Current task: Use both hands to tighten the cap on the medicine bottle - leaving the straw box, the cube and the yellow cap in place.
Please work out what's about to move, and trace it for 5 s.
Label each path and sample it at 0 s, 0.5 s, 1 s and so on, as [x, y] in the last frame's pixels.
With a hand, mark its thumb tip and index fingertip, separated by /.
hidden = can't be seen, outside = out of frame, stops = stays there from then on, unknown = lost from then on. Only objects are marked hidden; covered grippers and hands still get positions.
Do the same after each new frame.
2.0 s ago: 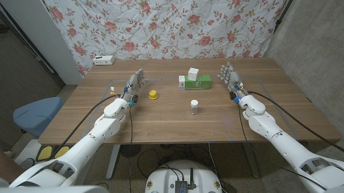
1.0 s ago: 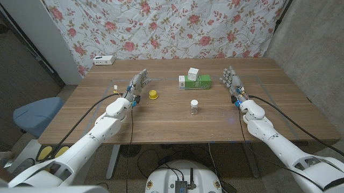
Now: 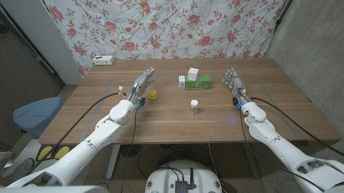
left robot hand: [154, 69]/[152, 68] [160, 71]/[156, 68] [168, 74]/[163, 68] [177, 78]/[170, 70] [182, 82]/[176, 72] [185, 87]/[179, 75] [187, 92]/[181, 77] [189, 97]/[183, 80] [190, 101]/[184, 83] [190, 105]/[184, 86] [191, 108]/[185, 87]
right robot hand: [232, 68]/[228, 70] [235, 68]/[230, 70] [237, 68]/[232, 71] [239, 69]/[235, 71] [241, 69]/[236, 71] [242, 69]/[237, 71] [242, 69]/[238, 71] stops

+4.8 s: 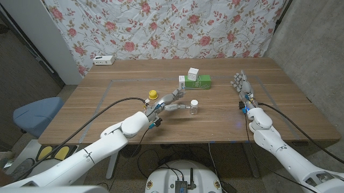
left robot hand: [191, 107]/[184, 87] [192, 109]/[185, 88] [193, 110]/[187, 89] [193, 111]/[189, 91] [194, 112]/[191, 92] [195, 112]/[192, 93] [195, 112]/[193, 93] stops
right robot hand: [242, 71]/[237, 73] [243, 71]/[238, 74] [244, 71]/[239, 74] [245, 72]/[240, 75] [245, 72]/[241, 75] [245, 72]/[240, 75] [245, 72]/[240, 75] [246, 72]/[241, 75] [247, 73]/[242, 75] stops

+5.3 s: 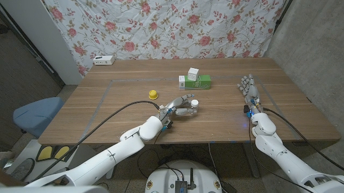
clear medicine bottle with white cap: [194, 107] [193, 107] [194, 104] [194, 100] [196, 97] [198, 94] [201, 92] [204, 91] stops
left robot hand: [196, 111]/[194, 95] [196, 110]/[193, 95] [197, 107]/[194, 92] [198, 104]/[194, 89] [199, 101]/[195, 85] [202, 98]/[198, 83] [205, 96]/[200, 81] [207, 94]/[203, 79] [208, 93]/[204, 79] stops
right robot hand: [250, 75]/[245, 77] [250, 75]/[245, 77] [250, 74]/[244, 76] [249, 73]/[244, 75] [247, 71]/[243, 74] [245, 70]/[240, 72] [240, 69]/[237, 71] [236, 69]/[234, 71] [232, 69]/[232, 70] [229, 68]/[230, 69] [226, 68]/[229, 68]

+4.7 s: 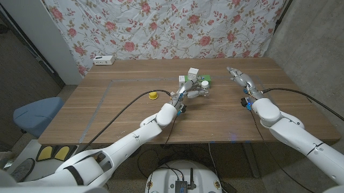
left robot hand: [209, 92]/[204, 78] [210, 92]/[206, 78] [211, 93]/[208, 79] [212, 94]/[209, 80] stops
right robot hand: [227, 68]/[230, 68] [224, 68]/[229, 67] [222, 69]/[228, 66] [218, 71]/[225, 66] [214, 74]/[221, 67] [212, 76]/[219, 69] [211, 78]/[216, 71] [210, 81]/[214, 73] [209, 84]/[212, 75] [209, 86]/[211, 77] [210, 87]/[210, 78]

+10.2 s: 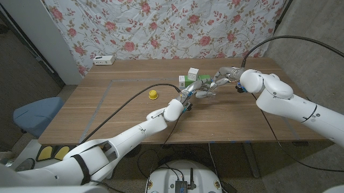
right robot hand: [211, 88]/[214, 81] [210, 87]/[215, 81] [209, 86]/[216, 81] [208, 85]/[216, 81] [207, 84]/[217, 80] [206, 82]/[217, 79] [206, 82]/[217, 78] [207, 83]/[216, 77] [209, 84]/[215, 77] [210, 86]/[215, 78] [212, 88]/[214, 79]

